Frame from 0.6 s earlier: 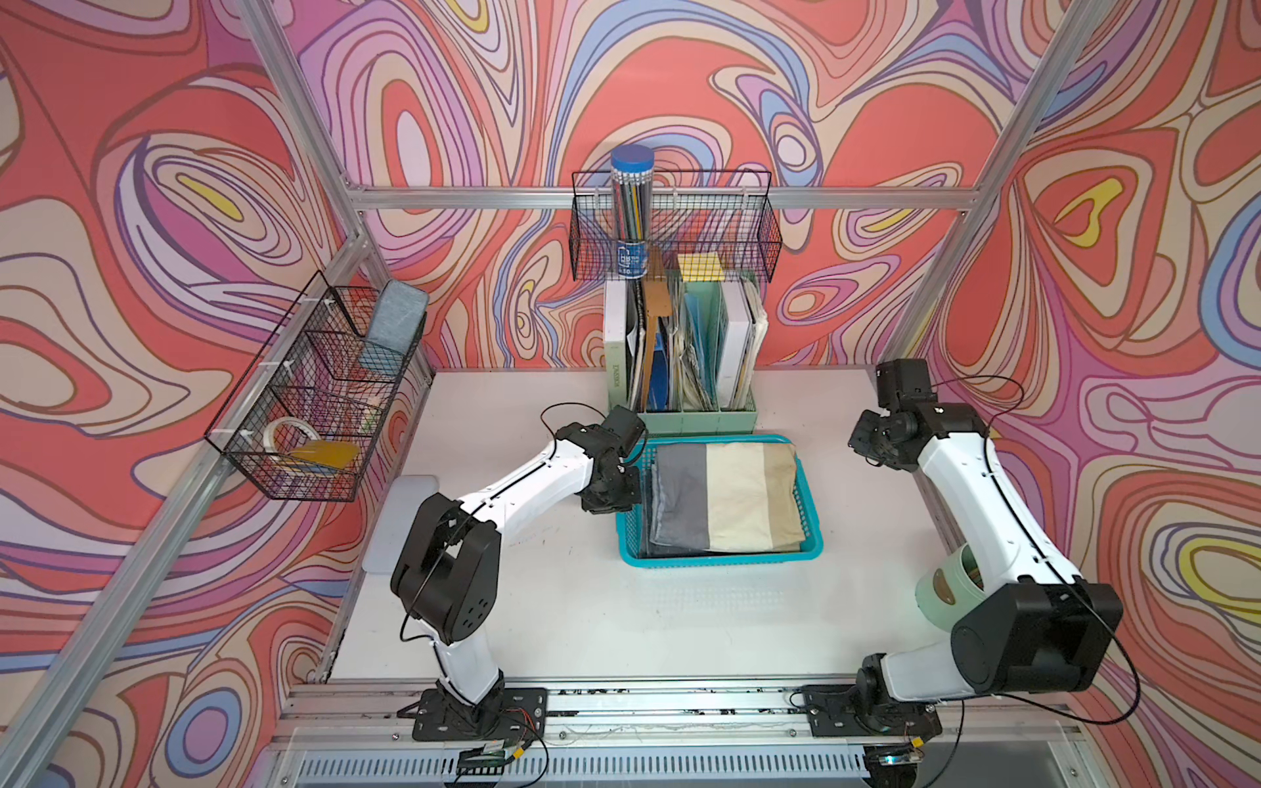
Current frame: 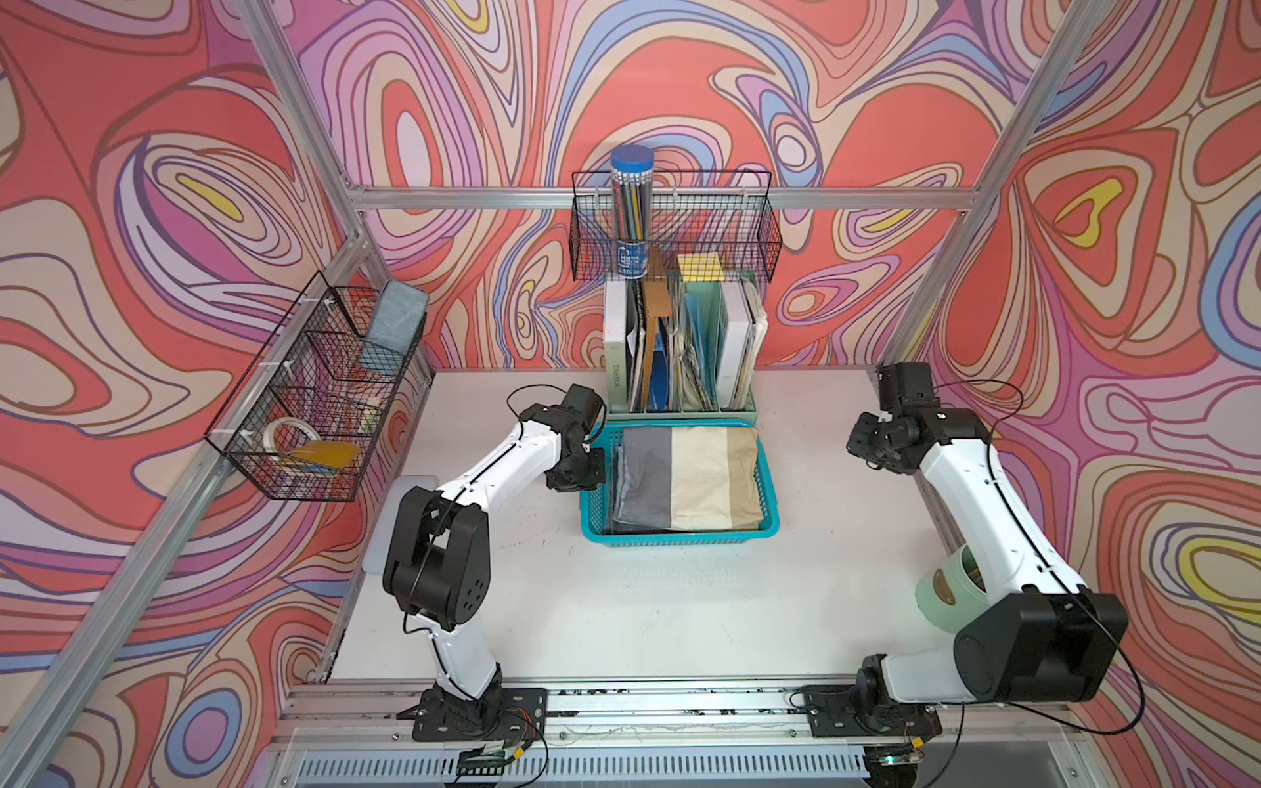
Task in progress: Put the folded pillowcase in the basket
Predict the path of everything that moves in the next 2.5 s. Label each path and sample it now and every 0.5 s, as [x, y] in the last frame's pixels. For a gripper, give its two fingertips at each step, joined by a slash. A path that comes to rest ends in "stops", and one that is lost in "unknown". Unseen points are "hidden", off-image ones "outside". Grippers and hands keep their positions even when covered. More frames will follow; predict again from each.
robot's left gripper: [584, 487]/[593, 486] [550, 478]/[599, 473] [490, 444]/[547, 445] [479, 489]/[526, 487] [477, 482]/[524, 478] [479, 479]/[526, 476]
robot's right gripper: [859, 444]/[881, 453] [856, 434]/[889, 449] [846, 418]/[896, 436] [808, 473]/[853, 479] [797, 446]/[841, 449] [796, 450]/[840, 453]

